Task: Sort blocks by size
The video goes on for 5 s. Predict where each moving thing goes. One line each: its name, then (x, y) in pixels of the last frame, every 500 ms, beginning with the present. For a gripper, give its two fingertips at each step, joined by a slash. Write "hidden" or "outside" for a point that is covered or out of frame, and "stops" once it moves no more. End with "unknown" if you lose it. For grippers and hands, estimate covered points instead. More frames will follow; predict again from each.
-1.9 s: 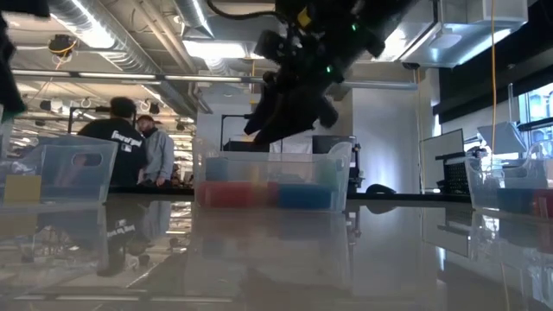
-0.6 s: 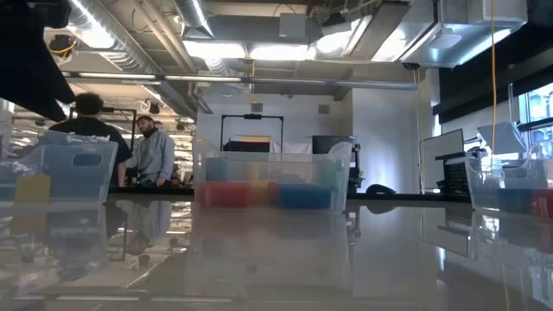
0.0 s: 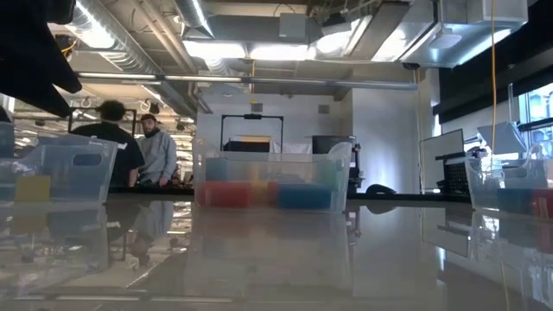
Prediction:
yellow wedge block: hidden hidden hidden hidden hidden hidden (400, 85) (252, 50) hidden hidden hidden
robot's left gripper: (72, 112)/(78, 90) (74, 111)/(81, 89) (86, 113)/(95, 93) (90, 114)/(100, 95) (90, 114)/(100, 95) (91, 114)/(99, 96) (100, 97)/(104, 78) (120, 43)/(118, 18) (135, 19)/outside (135, 19)/outside (134, 21)/outside
robot's right gripper: outside outside outside outside outside outside (487, 125)/(450, 117) (254, 52)/(250, 49) (185, 35)/(190, 34) (114, 54)/(126, 54) (46, 52)/(66, 55)

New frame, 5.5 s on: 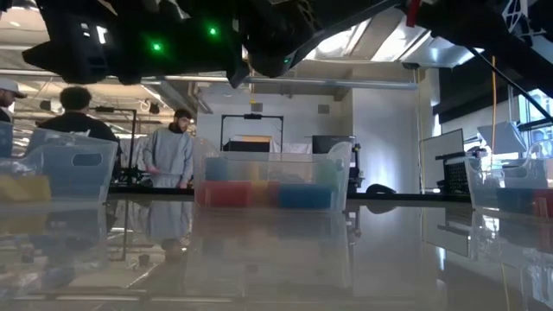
robot's left gripper: (132, 23)/outside (127, 12)/outside stops
robot's right gripper: (29, 62)/(67, 63) (136, 67)/(145, 60) (293, 60)/(275, 64) (487, 99)/(430, 103) outside outside outside outside outside outside (356, 89)/(344, 92)

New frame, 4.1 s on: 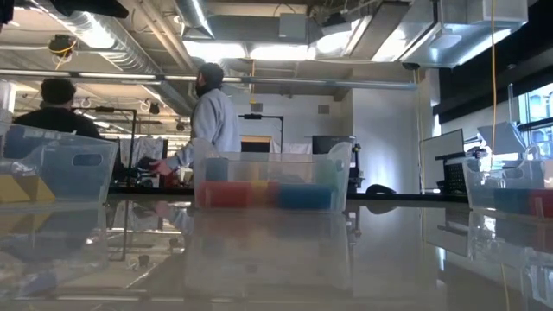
small blue block: hidden hidden (296, 74) (211, 82) (132, 83) (75, 111) (83, 191) (89, 193) stops
robot's left gripper: (130, 11)/outside (129, 11)/outside (130, 11)/outside (132, 11)/outside (136, 11)/outside (135, 10)/outside (135, 11)/outside (134, 11)/outside (132, 12)/outside (132, 19)/outside (150, 36)/(145, 31)
robot's right gripper: outside outside (303, 76)/(298, 80) (195, 70)/(202, 70) (126, 80)/(137, 81) (59, 92)/(77, 92) (63, 126)/(87, 122) (85, 131)/(104, 124) (87, 60)/(103, 55) (203, 43)/(203, 39) (302, 117)/(299, 115)

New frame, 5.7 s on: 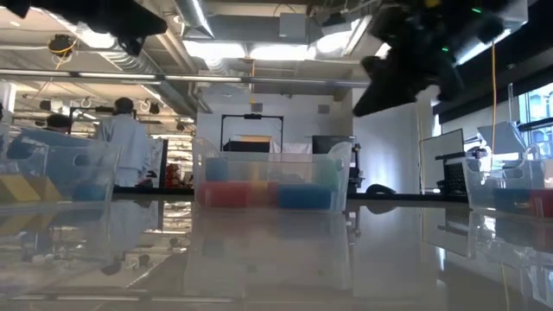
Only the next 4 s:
robot's left gripper: (167, 27)/(167, 27) (159, 39)/(159, 39) (148, 44)/(148, 44) (142, 71)/(141, 71) stops
robot's right gripper: (352, 115)/(352, 115) (396, 86)/(395, 86) (422, 68)/(421, 68) (430, 74)/(429, 75) (432, 85)/(432, 85) stops

